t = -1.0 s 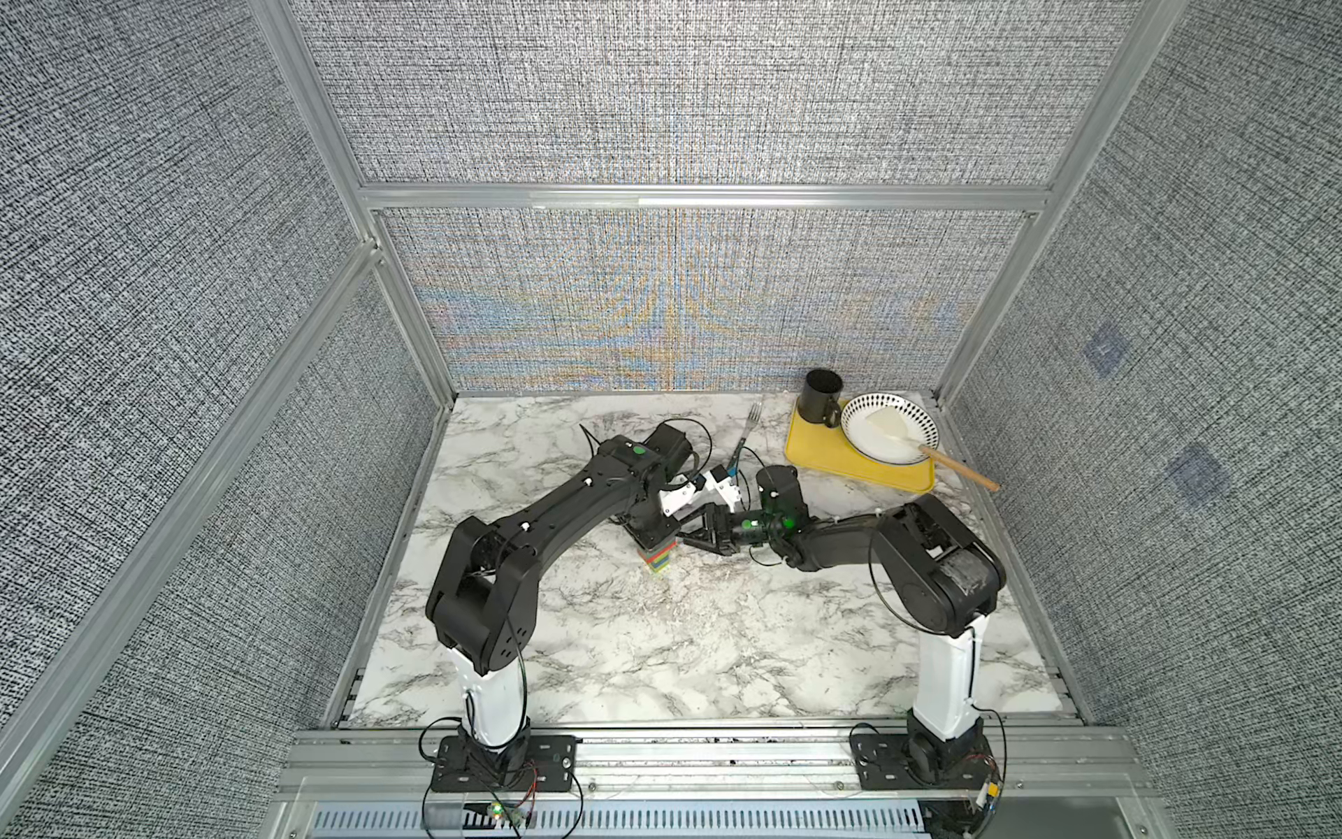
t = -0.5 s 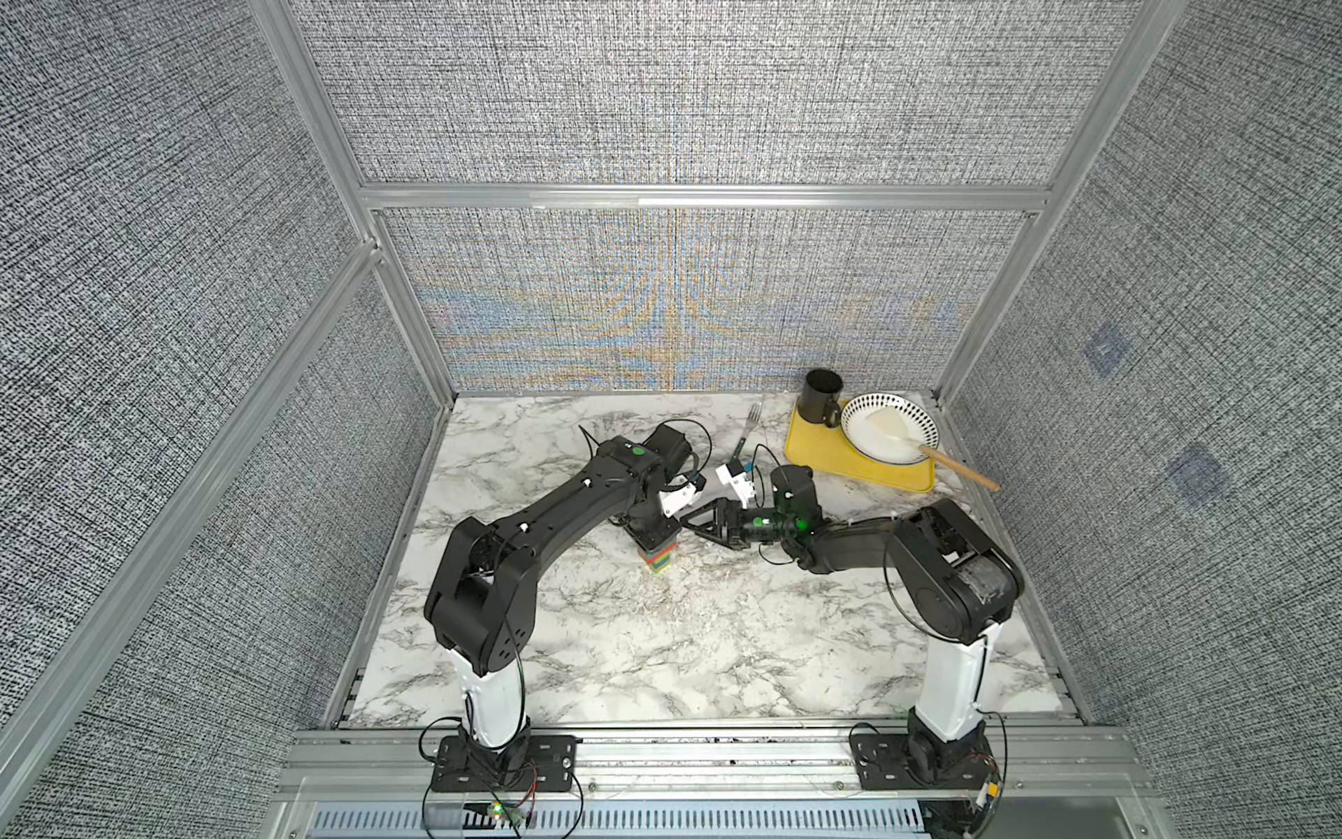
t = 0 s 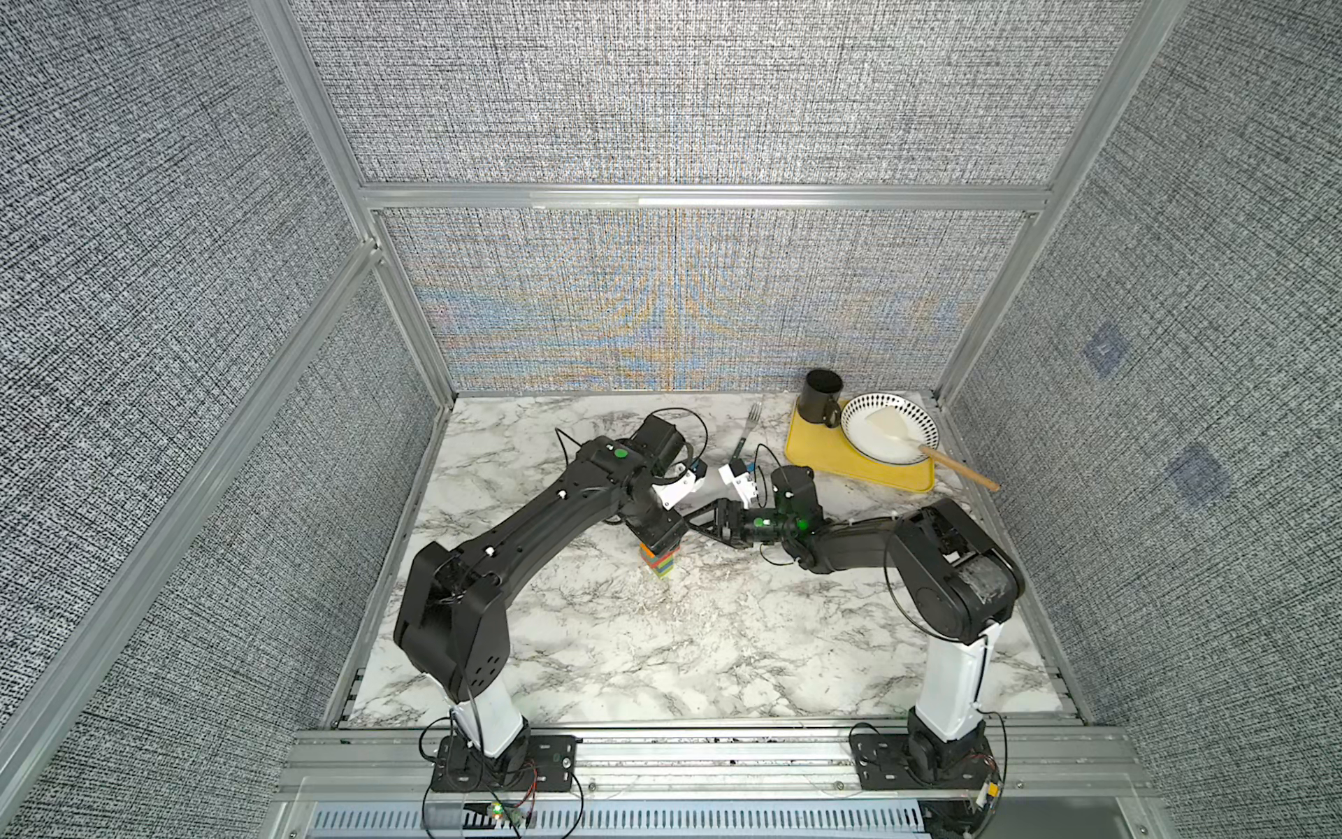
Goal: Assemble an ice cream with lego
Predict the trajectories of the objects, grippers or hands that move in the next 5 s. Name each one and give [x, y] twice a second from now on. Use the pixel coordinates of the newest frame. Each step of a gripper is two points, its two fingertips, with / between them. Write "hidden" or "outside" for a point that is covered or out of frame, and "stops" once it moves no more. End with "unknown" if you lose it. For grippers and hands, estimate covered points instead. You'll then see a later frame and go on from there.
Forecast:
multicolored lego stack: [658, 554] [661, 552] [661, 552] [661, 552] [665, 550] [667, 543] [669, 529] [699, 558] [723, 581] stops
robot's left gripper: [648, 517]/[675, 545] [572, 531]/[627, 560] [504, 549]/[569, 559] [513, 549]/[576, 561] [518, 547]/[581, 561] [521, 548]/[584, 563] stops
robot's right gripper: [683, 520]/[699, 529] [694, 558]/[715, 552] [674, 591]/[702, 567] [657, 577]/[683, 557] [655, 565]/[671, 553] [657, 554]/[669, 545] [662, 546]/[674, 537] [688, 570]/[701, 564] [727, 605]/[740, 599] [720, 605]/[741, 595] [716, 610]/[737, 604]

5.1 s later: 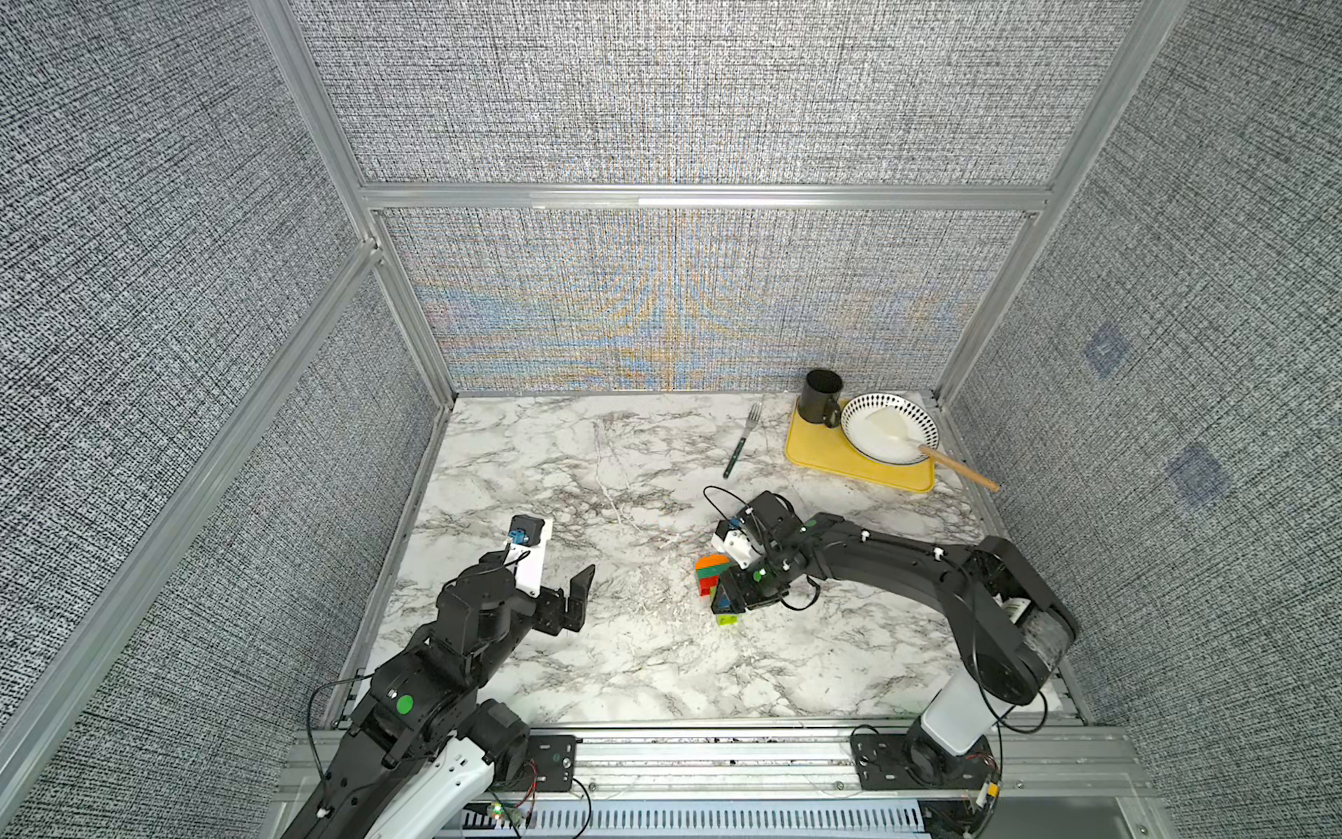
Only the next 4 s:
robot's left gripper: [532, 549]/[592, 567] [528, 548]/[589, 564] [487, 495]/[559, 500] [445, 477]/[500, 451] [437, 508]/[490, 486] [436, 506]/[490, 486] [456, 521]/[510, 506] [501, 503]/[553, 501] [502, 502]/[553, 501]
robot's right gripper: [713, 610]/[733, 605] [709, 608]/[729, 602] [782, 496]/[818, 497] [902, 491]/[949, 517] [866, 494]/[919, 500] [853, 509]/[906, 509] [851, 519]/[905, 517] [851, 515]/[906, 513] [859, 501]/[912, 503]

